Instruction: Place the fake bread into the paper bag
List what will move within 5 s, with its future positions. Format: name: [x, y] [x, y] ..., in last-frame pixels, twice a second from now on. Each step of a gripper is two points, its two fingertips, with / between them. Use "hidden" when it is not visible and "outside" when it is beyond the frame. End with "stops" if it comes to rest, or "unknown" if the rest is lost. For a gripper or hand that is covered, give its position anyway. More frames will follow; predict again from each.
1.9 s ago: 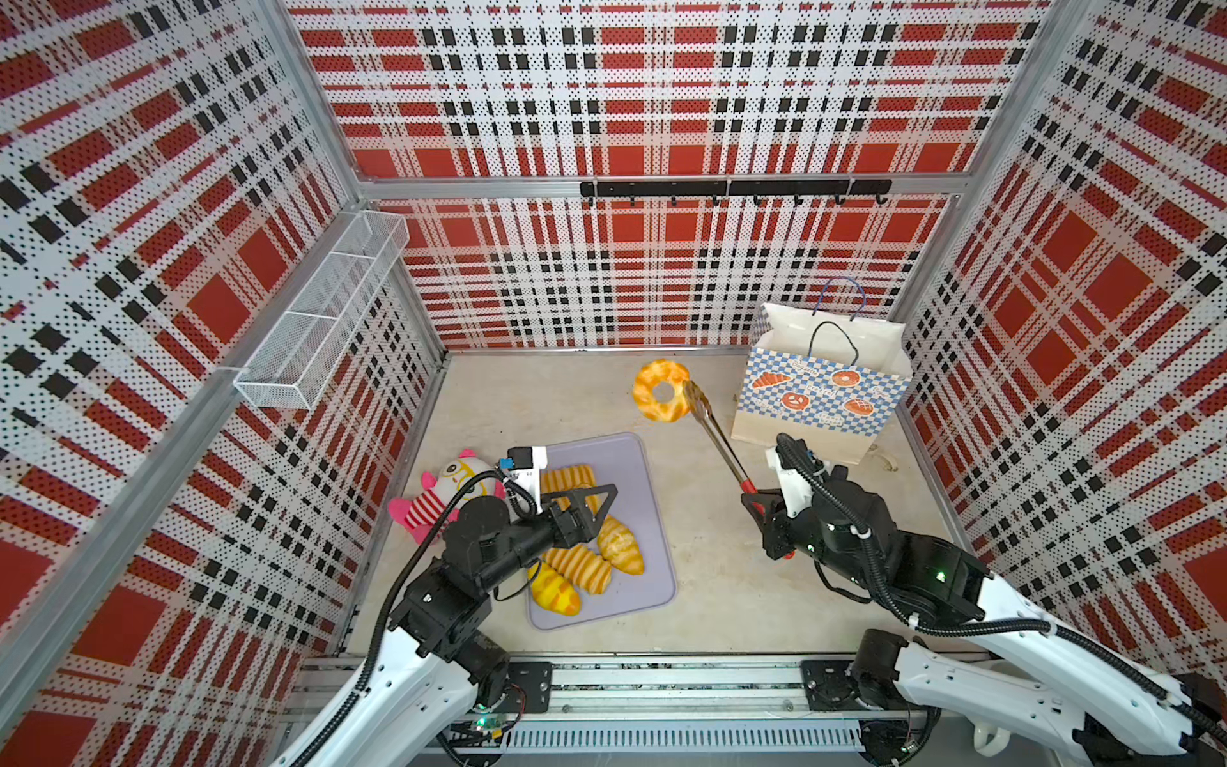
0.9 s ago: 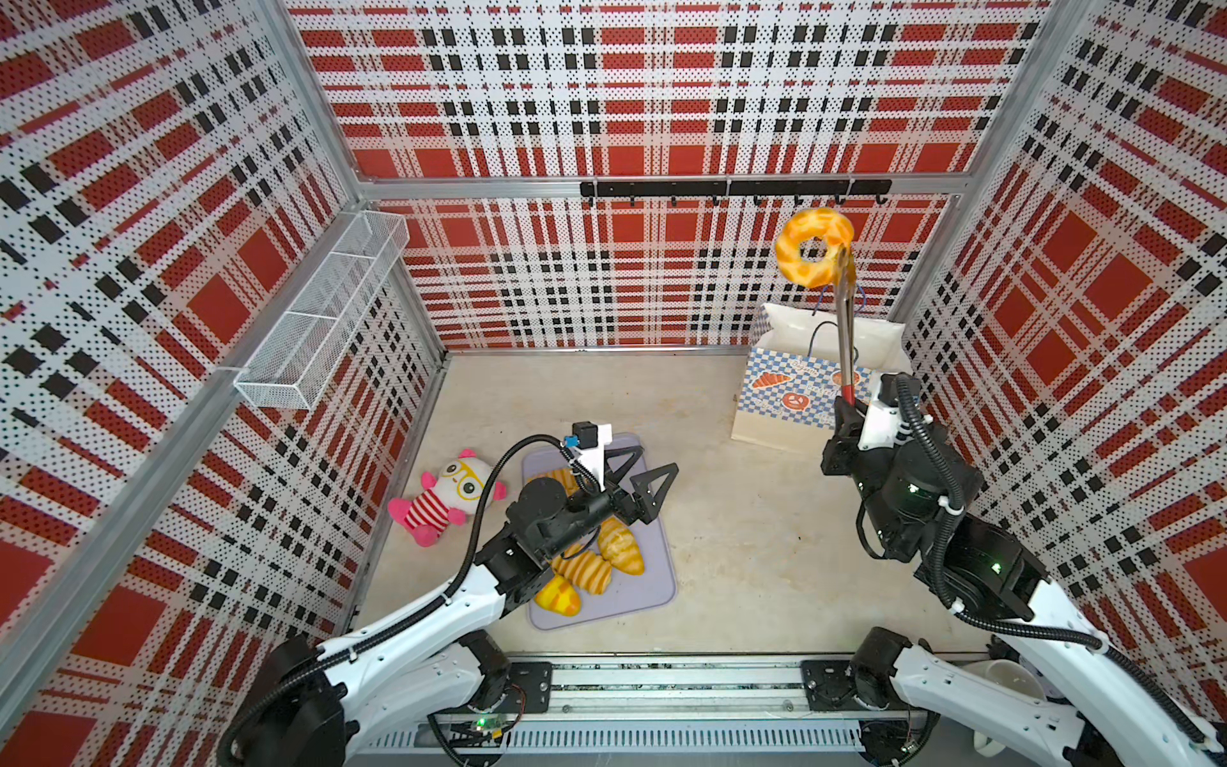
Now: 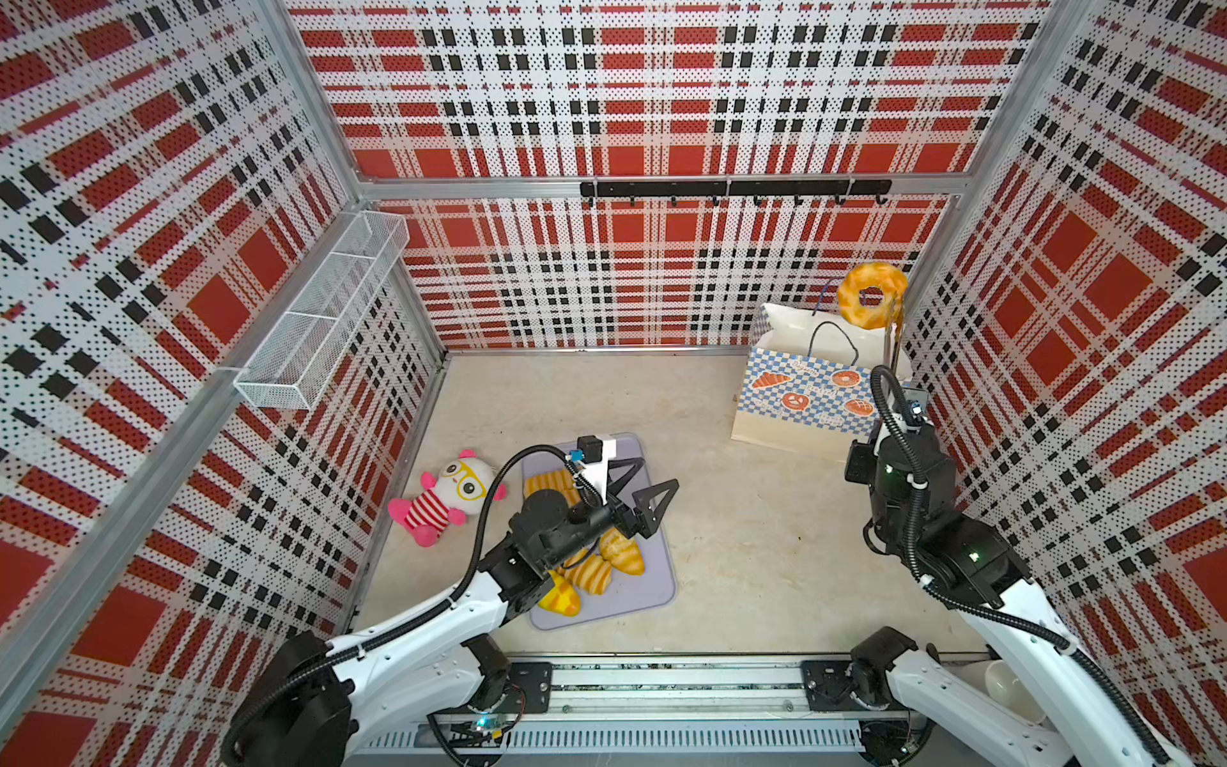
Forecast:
ring-shaped bread: [872, 295] [855, 322] [846, 336] hidden hidden hidden hidden hidden hidden hidden hidden
metal tongs with red handle: [888, 389] [873, 399] [867, 405] [872, 401] [874, 389] [783, 433] [724, 472] [702, 499] [679, 507] [661, 507] [650, 506]
robot's left gripper: [643, 461]/[677, 485] [644, 463]/[678, 487] [647, 466]/[681, 491] [647, 466]/[681, 491] [645, 465]/[679, 488] [632, 461]/[669, 477] [614, 477]/[649, 477] [588, 509]/[624, 497] [561, 514]/[600, 498] [526, 513]/[566, 494] [521, 524]/[557, 502]
robot's right gripper: [879, 424]/[888, 425] [872, 438]/[880, 439] [857, 436]/[869, 436] [857, 433]/[878, 435] [857, 422]/[877, 424] [774, 451]/[786, 447] [724, 508]/[735, 502] [715, 523]/[727, 516] [687, 532]/[698, 515] [671, 530]/[676, 508] [674, 516]/[676, 495]

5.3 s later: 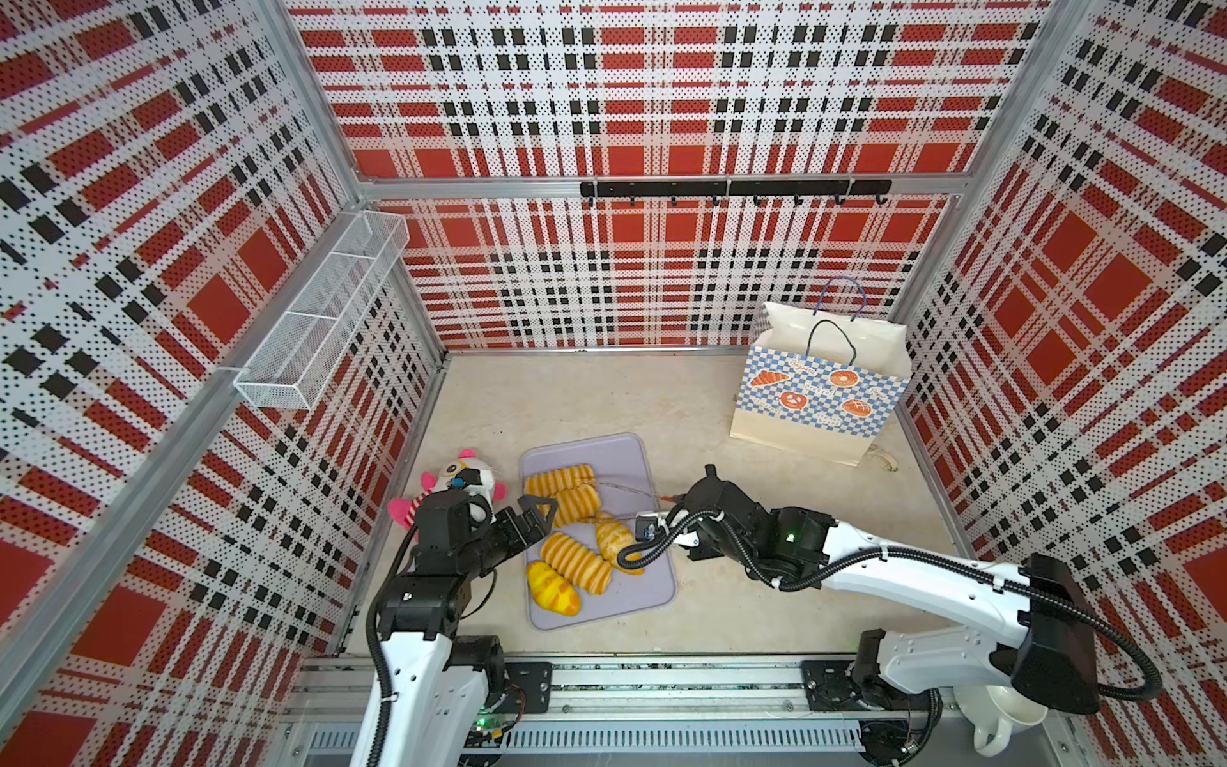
ridged bread roll: [569, 506] [569, 506] [569, 506] [570, 506] [572, 484] [582, 433] [627, 381] [704, 318] [782, 265] [859, 257] [892, 282]
metal tongs with red handle: [644, 506] [624, 506] [617, 506] [618, 506] [633, 495] [657, 472] [687, 444] [738, 399] [798, 360] [855, 353] [878, 370]
robot's left gripper: [520, 526]/[556, 503] [522, 533]/[557, 509] [525, 536]/[559, 512] [525, 533]/[559, 509] [525, 531]/[559, 507] [527, 495]/[559, 477] [563, 479]/[593, 474] [599, 455]/[627, 459] [623, 446]/[655, 455] [637, 442]/[671, 459] [641, 446]/[674, 466]
robot's right gripper: [675, 518]/[676, 498] [657, 514]/[655, 495] [652, 516]/[650, 497] [652, 516]/[648, 498] [659, 509]/[658, 496] [684, 489]/[689, 478] [700, 481]/[707, 473] [755, 436]/[764, 432] [803, 395]/[813, 394] [851, 391]/[862, 392] [868, 405]/[879, 407]

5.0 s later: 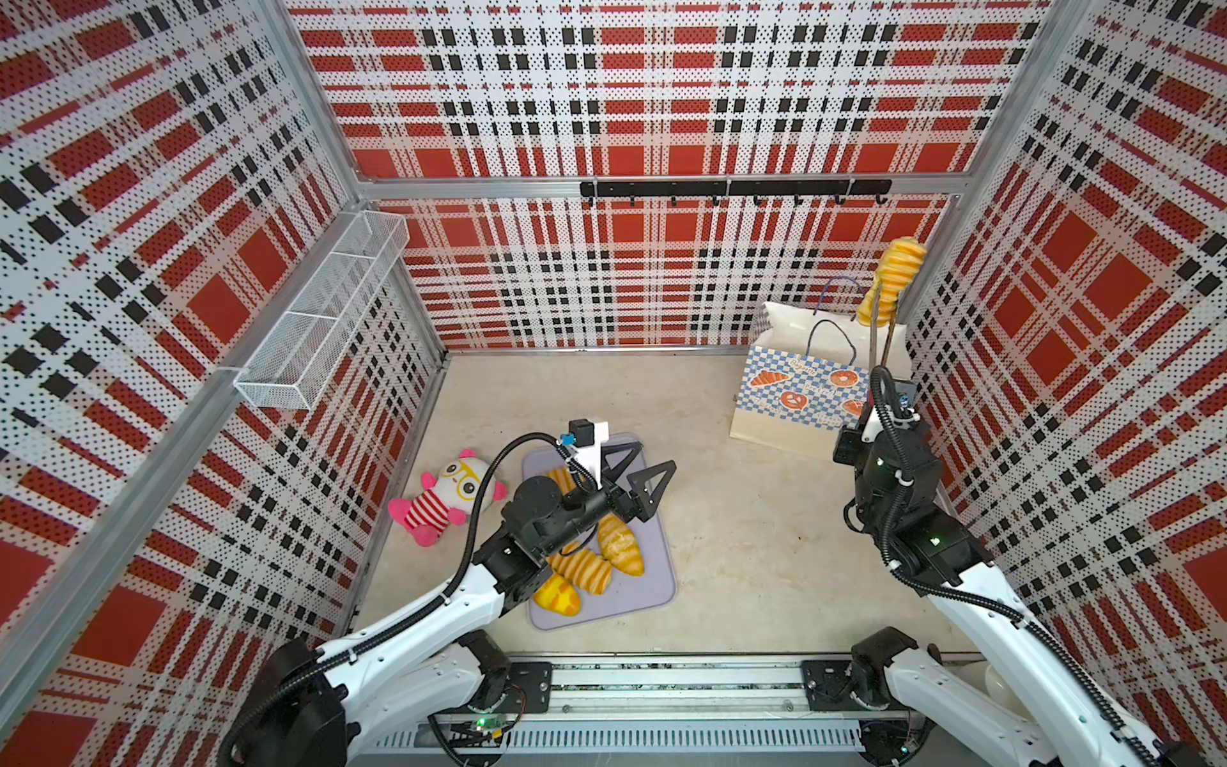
ridged bread roll: [892, 282] [882, 318] hidden hidden hidden hidden hidden hidden hidden hidden hidden
metal tongs with red handle: [878, 370] [870, 395] [871, 395] [872, 395] [876, 383] [817, 380] [747, 422] [724, 453] [711, 474] [697, 520] [690, 556]
robot's left gripper: [641, 446]/[674, 466] [642, 447]/[675, 468] [642, 448]/[675, 469] [641, 449]/[675, 469] [636, 447]/[671, 466] [612, 464]/[649, 467] [585, 488]/[622, 482] [573, 503]/[611, 492] [554, 511]/[592, 495] [556, 527]/[593, 511] [560, 542]/[597, 527]
robot's right gripper: [868, 405]/[879, 407] [861, 429]/[874, 432] [858, 427]/[879, 431] [858, 426]/[880, 431] [867, 410]/[886, 414] [818, 419]/[833, 417] [758, 451]/[769, 447] [738, 478]/[749, 472] [726, 498]/[737, 489] [717, 541]/[729, 531] [706, 564]/[718, 555]

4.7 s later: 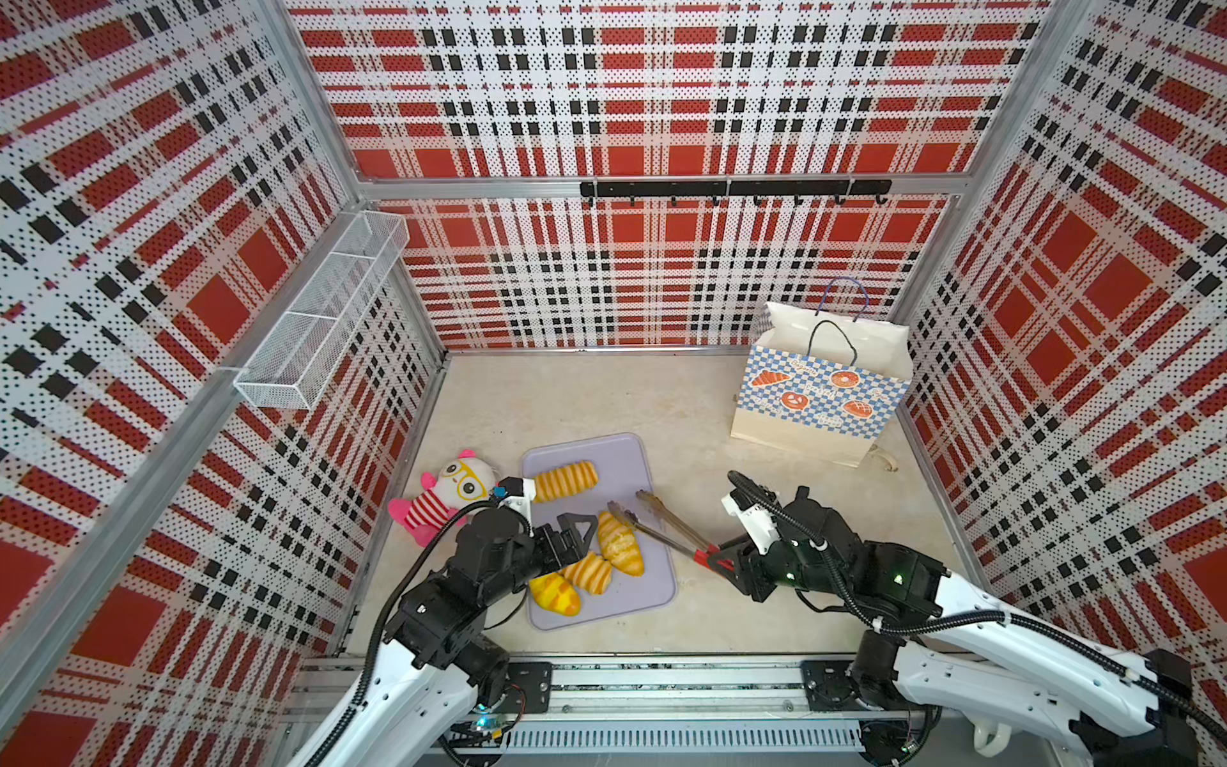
striped croissant: [619, 543] [619, 543] [619, 543] [619, 541] [620, 538] [621, 535] [623, 532] [630, 520] [650, 473] [683, 385] [744, 335]
metal tongs with red handle: [690, 543] [690, 565] [688, 579] [687, 581] [686, 581] [686, 581] [688, 579] [696, 569] [710, 534] [734, 468] [776, 415]
robot's left gripper: [559, 535]/[597, 521] [560, 543]/[597, 528] [564, 546]/[601, 533] [569, 551]/[607, 538] [569, 551]/[607, 539] [569, 551]/[607, 539] [568, 551]/[607, 539] [568, 549]/[607, 537] [571, 531]/[609, 520] [601, 476]/[629, 479] [642, 450]/[673, 465]
robot's right gripper: [710, 559]/[722, 549] [706, 567]/[722, 557] [694, 605]/[718, 582] [693, 618]/[719, 590] [691, 616]/[714, 592] [694, 608]/[710, 592] [692, 594]/[705, 580] [697, 587]/[707, 576] [714, 550]/[724, 544] [739, 496]/[749, 491] [788, 430]/[800, 428]

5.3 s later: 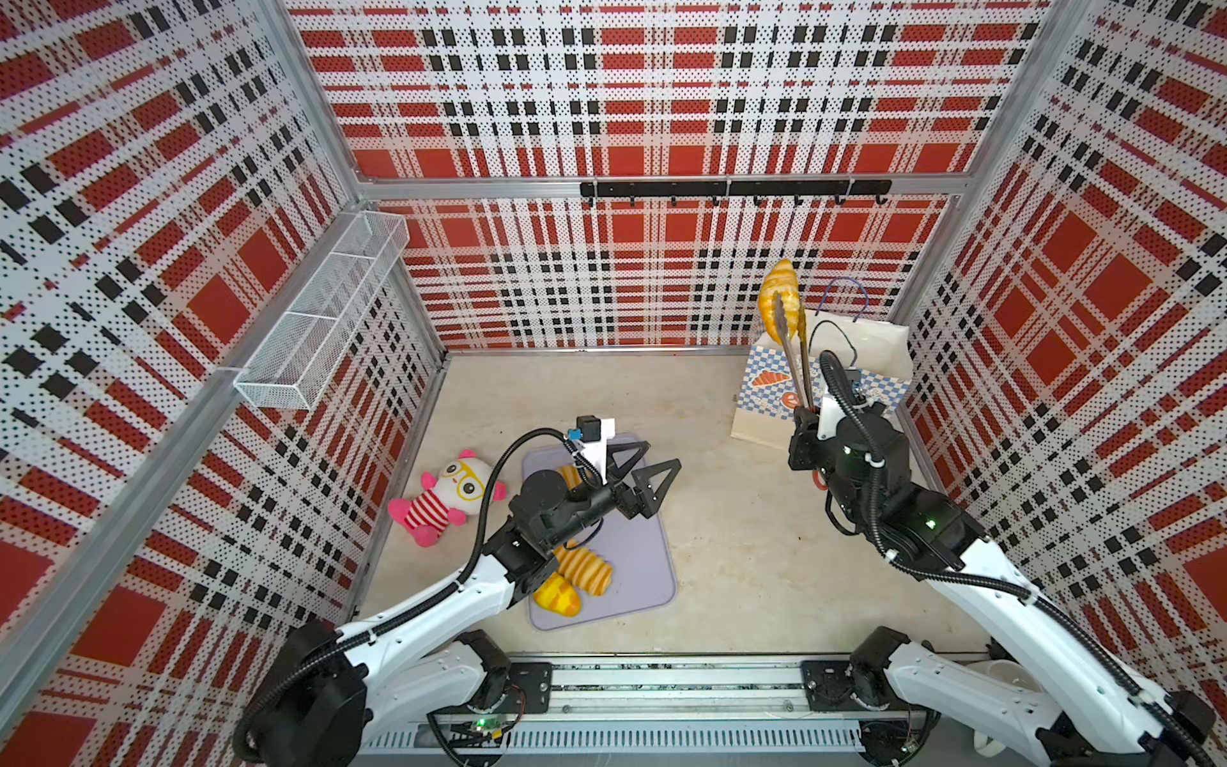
striped croissant: [780, 305] [784, 303] [792, 318] [792, 326] [795, 338] hidden hidden hidden hidden hidden hidden
metal tongs with red handle: [801, 383] [800, 374] [801, 378] [801, 378] [805, 378] [805, 376] [786, 372] [734, 426] [697, 462] [670, 485] [652, 495]
robot's left gripper: [648, 445]/[679, 465] [644, 460]/[675, 483] [643, 461]/[673, 483] [641, 458]/[672, 480] [637, 457]/[668, 477] [632, 455]/[663, 472] [631, 455]/[662, 470] [608, 453]/[636, 462] [554, 479]/[580, 466] [537, 507]/[555, 481] [531, 507]/[551, 479]
robot's right gripper: [797, 409]/[809, 409] [794, 391]/[805, 391] [801, 396]/[817, 396] [795, 396]/[817, 396] [799, 394]/[824, 394] [800, 392]/[823, 393] [777, 394]/[799, 393] [731, 450]/[748, 444] [704, 488]/[719, 472] [682, 509]/[691, 489] [670, 511]/[674, 491]

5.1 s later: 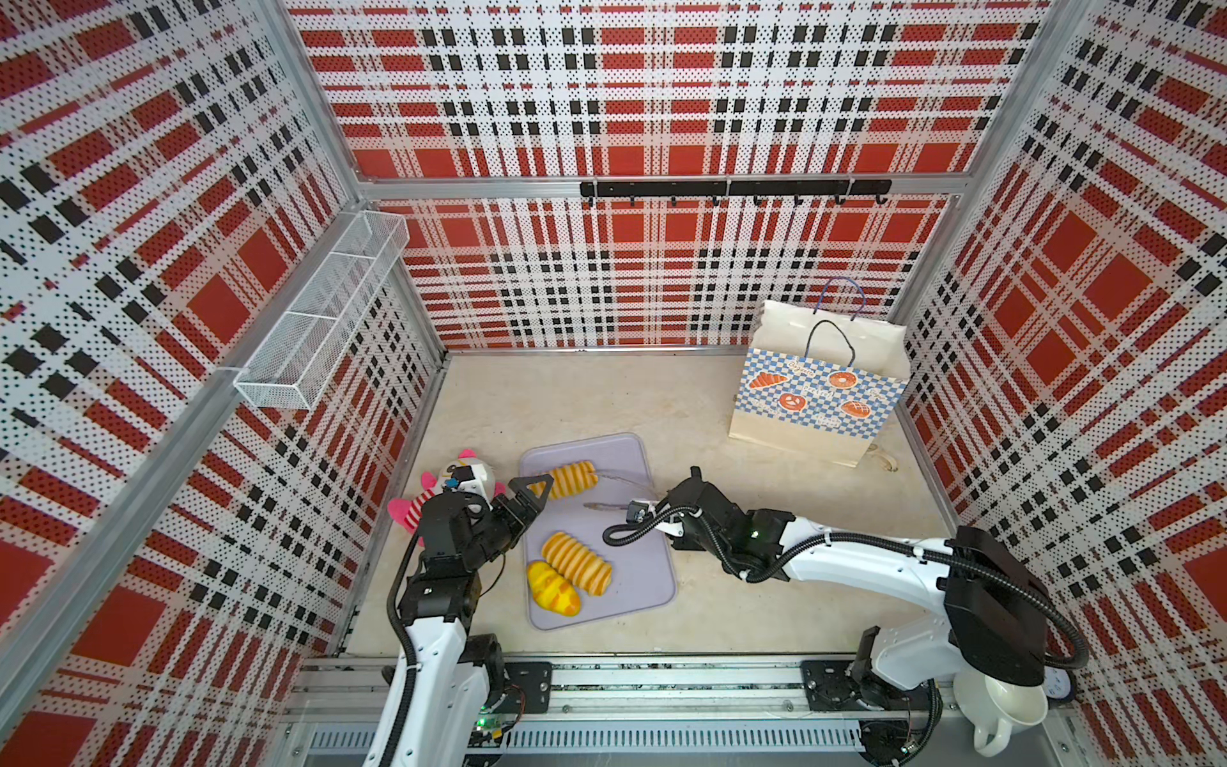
ridged bread roll: [562, 481] [567, 477] [576, 470] [590, 450] [654, 387] [721, 325] [770, 282] [849, 249] [860, 283] [855, 305] [830, 324]
metal tongs with red handle: [650, 497] [646, 490] [658, 490] [674, 485] [720, 454] [767, 422] [803, 398] [861, 378] [870, 394] [872, 407] [868, 408]
robot's left gripper: [531, 505]/[550, 478] [532, 508]/[552, 481] [532, 508]/[552, 481] [529, 489]/[550, 467] [578, 475]/[601, 474] [620, 461]/[648, 466] [644, 447]/[672, 461] [647, 455]/[677, 475] [650, 459]/[680, 482] stops
robot's right gripper: [668, 511]/[672, 491] [656, 503]/[657, 484] [655, 495]/[655, 484] [688, 492]/[690, 484] [737, 475]/[745, 469] [782, 452]/[792, 449] [798, 420]/[809, 417] [859, 395]/[869, 395] [871, 411]/[880, 412] [866, 421]/[881, 423] [862, 421]/[887, 424]

